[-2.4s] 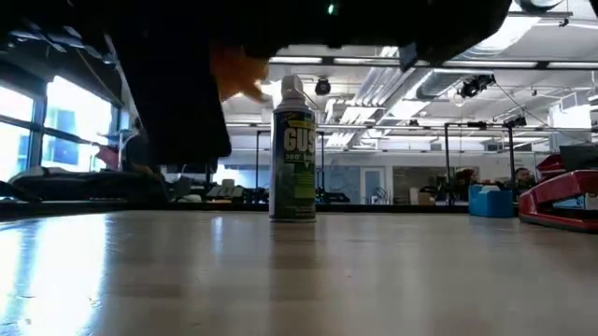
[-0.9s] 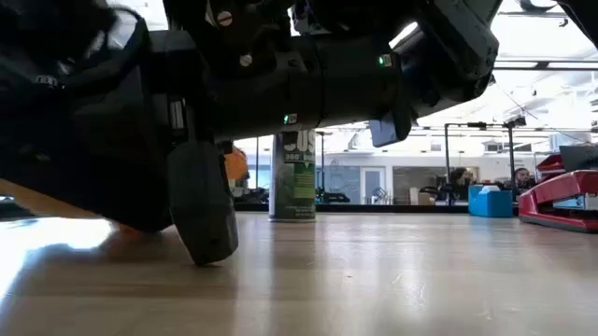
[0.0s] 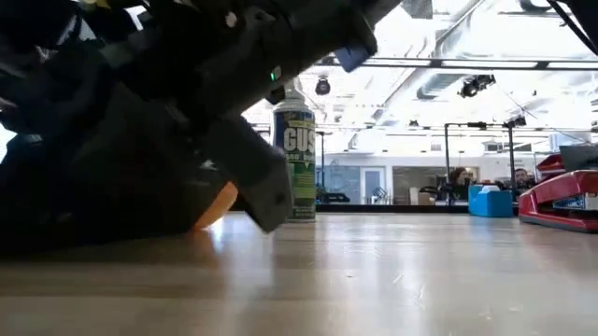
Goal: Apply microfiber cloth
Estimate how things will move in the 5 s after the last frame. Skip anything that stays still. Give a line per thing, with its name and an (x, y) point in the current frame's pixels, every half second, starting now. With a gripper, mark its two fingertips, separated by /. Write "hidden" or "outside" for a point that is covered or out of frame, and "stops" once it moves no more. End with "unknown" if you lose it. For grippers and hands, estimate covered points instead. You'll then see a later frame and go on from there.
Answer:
orange microfiber cloth: (107, 205) (104, 209) (108, 212) (112, 215) (112, 216) (112, 216) (112, 216) (112, 216) (112, 216) (122, 211) (171, 187)
black smartphone: hidden hidden hidden hidden hidden hidden (234, 1) (234, 1) hidden (168, 86) (155, 119)
left gripper: outside outside outside outside outside outside outside outside outside (151, 82)/(154, 102) (136, 117)/(136, 136)
right gripper: (84, 215)/(93, 229) (65, 199)/(82, 219) (51, 182)/(79, 205) outside outside outside outside outside outside (127, 28)/(134, 41) (174, 55)/(182, 64)

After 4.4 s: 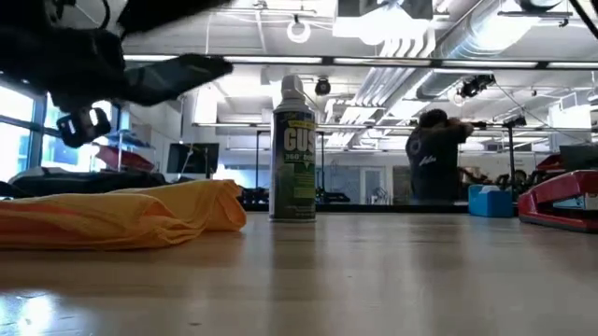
orange microfiber cloth: (112, 216) (162, 192) (211, 168) (240, 146) (194, 120) (173, 51) (178, 20) (197, 8) (238, 9) (206, 1) hidden
black smartphone: (170, 79) (158, 113) (145, 146) (140, 163) (158, 114) (154, 51) hidden hidden hidden hidden hidden
left gripper: (154, 75)/(157, 95) (139, 110)/(140, 130) (124, 145)/(122, 164) (118, 162)/(114, 180) (140, 108)/(139, 124) (140, 49)/(140, 65) outside outside outside outside outside
right gripper: (118, 22)/(124, 36) (165, 50)/(173, 59) (212, 77)/(221, 82) (238, 99)/(249, 102) (185, 89)/(199, 96) (154, 45)/(166, 51) outside outside outside outside outside

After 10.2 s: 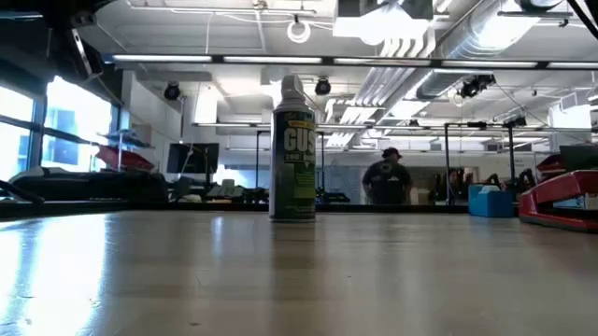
orange microfiber cloth: hidden hidden (234, 2) (206, 14) (336, 77) (361, 129) (348, 142) (335, 156) (335, 176) (336, 195) (335, 198)
black smartphone: hidden (159, 1) hidden hidden hidden (176, 103) (186, 149) (196, 196) (202, 214) (206, 222) (206, 222)
left gripper: outside (152, 0)/(155, 10) outside outside outside (163, 99)/(161, 118) (166, 137)/(159, 155) (168, 175)/(157, 192) (173, 131)/(169, 147) (177, 71)/(179, 87) (167, 41)/(167, 56)
right gripper: outside outside outside (213, 19)/(222, 19) (327, 35)/(335, 35) (348, 84)/(357, 82) (335, 102)/(345, 100) (323, 120)/(332, 119) (322, 144)/(331, 143) (328, 151)/(336, 154) (358, 93)/(363, 107)

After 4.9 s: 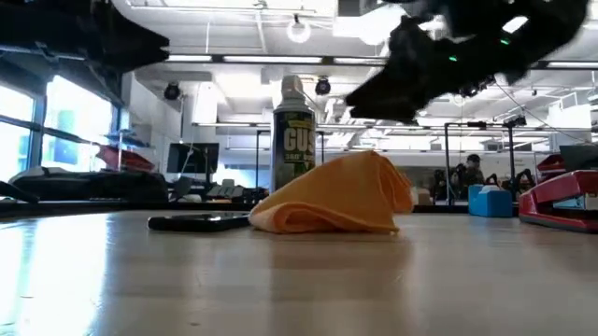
left gripper: (169, 40)/(169, 56) (158, 43)/(158, 54) (148, 46)/(148, 52) (138, 46)/(138, 51) (135, 40)/(135, 47) stops
right gripper: (345, 100)/(350, 115) (413, 65)/(416, 76) (480, 31)/(481, 37) (469, 47)/(470, 53) (466, 64)/(467, 70) stops

